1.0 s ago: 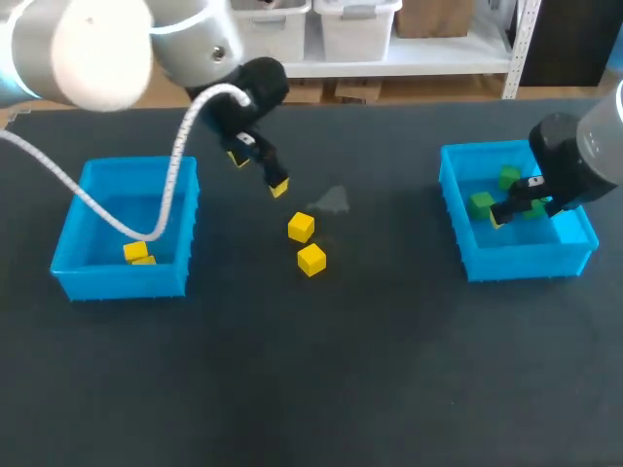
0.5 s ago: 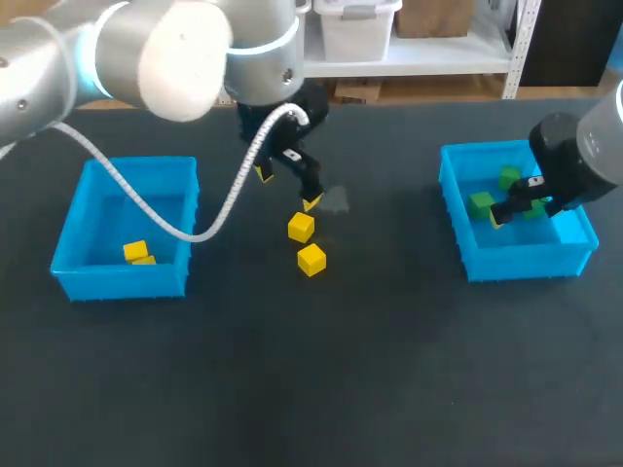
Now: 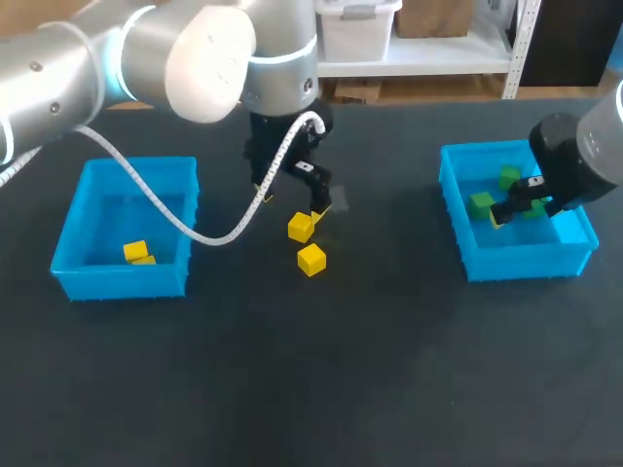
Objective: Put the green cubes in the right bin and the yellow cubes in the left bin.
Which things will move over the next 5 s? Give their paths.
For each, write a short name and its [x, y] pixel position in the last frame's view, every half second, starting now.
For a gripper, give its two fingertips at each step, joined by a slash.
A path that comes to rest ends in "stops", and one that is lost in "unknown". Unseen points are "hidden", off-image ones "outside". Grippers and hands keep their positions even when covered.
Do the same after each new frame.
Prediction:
yellow cube: [301, 228] [301, 228] [301, 228] [288, 216] [255, 187] [223, 158] [161, 179] [153, 222] stops
robot's left gripper: [268, 198]/[312, 220] [274, 211]/[318, 232] [277, 216]/[321, 238] [289, 223]/[310, 234] [272, 200]/[288, 206] [210, 156]/[228, 160] [142, 176]/[162, 178] [135, 192]/[174, 196] [208, 173]/[258, 187] [244, 187]/[289, 208] [270, 211]/[310, 238]

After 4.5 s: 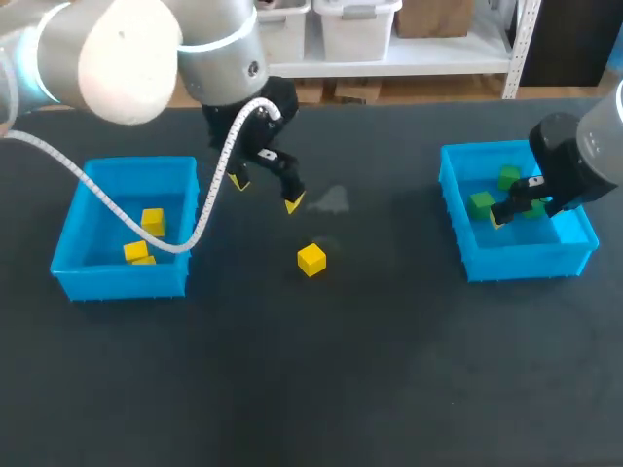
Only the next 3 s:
yellow cube: [311, 260] [311, 260] [311, 260] [311, 260] [309, 259] [299, 236] [252, 196]
robot's left gripper: [244, 187]/[289, 208] [270, 211]/[310, 238] [284, 234]/[323, 265] [288, 242]/[326, 273] [293, 258]/[309, 271] [290, 244]/[304, 254] [240, 199]/[257, 206]

